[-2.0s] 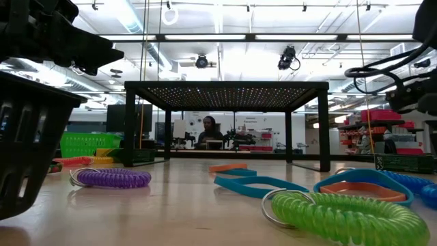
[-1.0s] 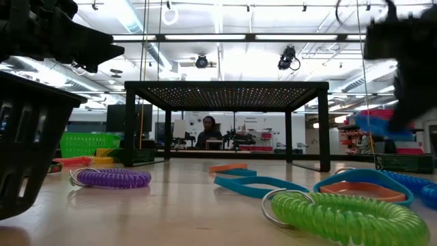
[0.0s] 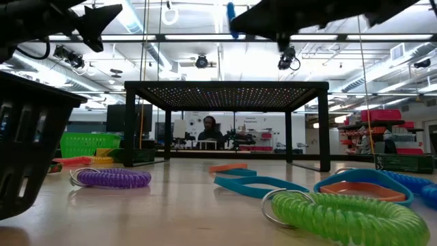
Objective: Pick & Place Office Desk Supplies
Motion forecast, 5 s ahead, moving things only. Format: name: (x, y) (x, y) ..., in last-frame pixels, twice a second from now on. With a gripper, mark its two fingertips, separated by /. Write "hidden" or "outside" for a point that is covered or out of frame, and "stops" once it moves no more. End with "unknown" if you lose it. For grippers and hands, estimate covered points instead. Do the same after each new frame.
blue coil keychain: (232, 20) (186, 28) (188, 42) (190, 42) (190, 44) (189, 46) (188, 49) (167, 58) (135, 78) (111, 102) (91, 125)
robot's left gripper: (122, 7)/outside (146, 24)/(137, 4) (171, 31)/(169, 13) (190, 40)/(193, 25) (194, 47)/(197, 37) (195, 40)/(195, 39) (194, 43)/(195, 42) (174, 49)/(175, 49) (138, 70)/(139, 70) (114, 101)/(115, 101) (102, 128)/(103, 128)
robot's right gripper: (229, 27)/(229, 28) (183, 35)/(183, 35) (184, 48)/(184, 48) (186, 48)/(186, 48) (184, 48)/(185, 48) (184, 49)/(185, 49) (176, 47)/(186, 51) (172, 46)/(189, 51) (173, 42)/(190, 45) (173, 40)/(190, 43) (173, 37)/(190, 41)

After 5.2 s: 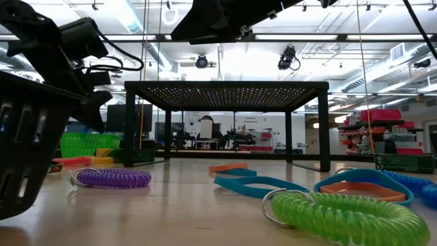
robot's left gripper: (102, 130)/(103, 130) (101, 130)/(103, 131) (100, 123)/(108, 126) (139, 85)/(146, 83) (148, 45)/(142, 36) (141, 36)/(129, 24) (139, 45)/(125, 33) (139, 41)/(124, 29) stops
robot's right gripper: (173, 36)/(190, 40) (173, 36)/(190, 40) (172, 35)/(189, 40) (177, 23)/(193, 27) (231, 20)/(238, 36) (386, 81)/(372, 91) outside outside outside outside outside

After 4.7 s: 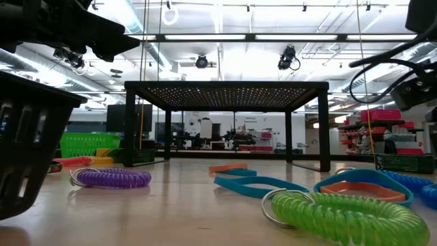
red coil keychain: hidden hidden hidden hidden (347, 104) (292, 62) (240, 50) (217, 26) (197, 25) (193, 27) (193, 29)
robot's left gripper: (139, 41)/(125, 29) (139, 41)/(125, 29) (139, 41)/(125, 29) (139, 40)/(126, 27) (140, 40)/(126, 27) (140, 28)/(125, 11) (156, 21)/outside (183, 29)/(178, 8) (202, 24)/(199, 4) (202, 34)/(200, 19) (201, 35)/(201, 34)
robot's right gripper: outside outside outside (432, 156)/(432, 156) (379, 122)/(379, 122) (287, 48)/(287, 48) (239, 46)/(239, 46) (220, 17)/(220, 17) (197, 20)/(197, 20) stops

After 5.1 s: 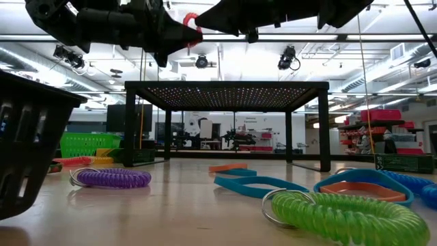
red coil keychain: (193, 30) (192, 34) (169, 45) (131, 76) (105, 100) (98, 131) hidden hidden hidden hidden hidden
robot's left gripper: (201, 36)/(201, 35) (201, 39)/(201, 38) (176, 52)/(177, 52) (131, 86)/(132, 86) (107, 111)/(108, 111) (92, 141)/(93, 142) (90, 139)/(97, 143) (112, 120)/(120, 121) (99, 111)/(101, 107) (78, 105)/(67, 94) (75, 138)/(64, 142)
robot's right gripper: (197, 23)/(197, 23) (192, 17)/(202, 25) outside/(215, 3) (214, 5)/(221, 13) (222, 5)/(229, 11) outside outside outside outside outside/(240, 0) outside/(240, 2)

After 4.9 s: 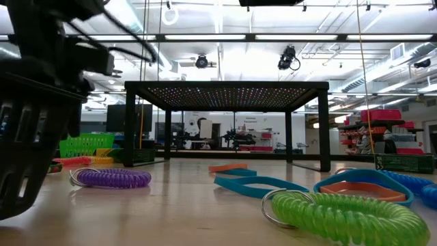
red coil keychain: (72, 161) (72, 161) (72, 161) (73, 161) (82, 139) (96, 103) (102, 90) (96, 112) (96, 132) hidden hidden
robot's left gripper: (78, 135)/(67, 138) (77, 152)/(66, 159) (73, 162)/(63, 167) (71, 164)/(70, 164) (69, 145)/(69, 145) (106, 80)/(105, 80) (101, 89)/(101, 89) (97, 114)/(97, 114) (95, 133)/(95, 133) (92, 137)/(97, 139) (105, 127)/(113, 128)

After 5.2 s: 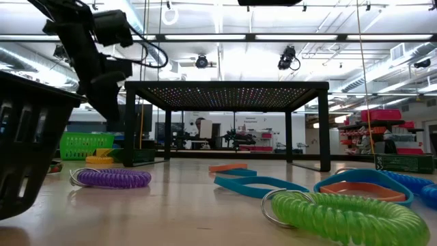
yellow coil keychain: (99, 161) (99, 161) (99, 161) (97, 161) (93, 161) (97, 149) (99, 132) (100, 112) (100, 93) (96, 116) (94, 131)
robot's left gripper: (113, 120)/(118, 120) (96, 125)/(94, 122) (100, 145)/(95, 146) (99, 159)/(92, 162) (94, 163)/(91, 164) (92, 156)/(92, 156) (116, 113)/(116, 113) (123, 79)/(123, 79) (106, 94)/(106, 94) (100, 118)/(100, 118) (95, 133)/(98, 134)

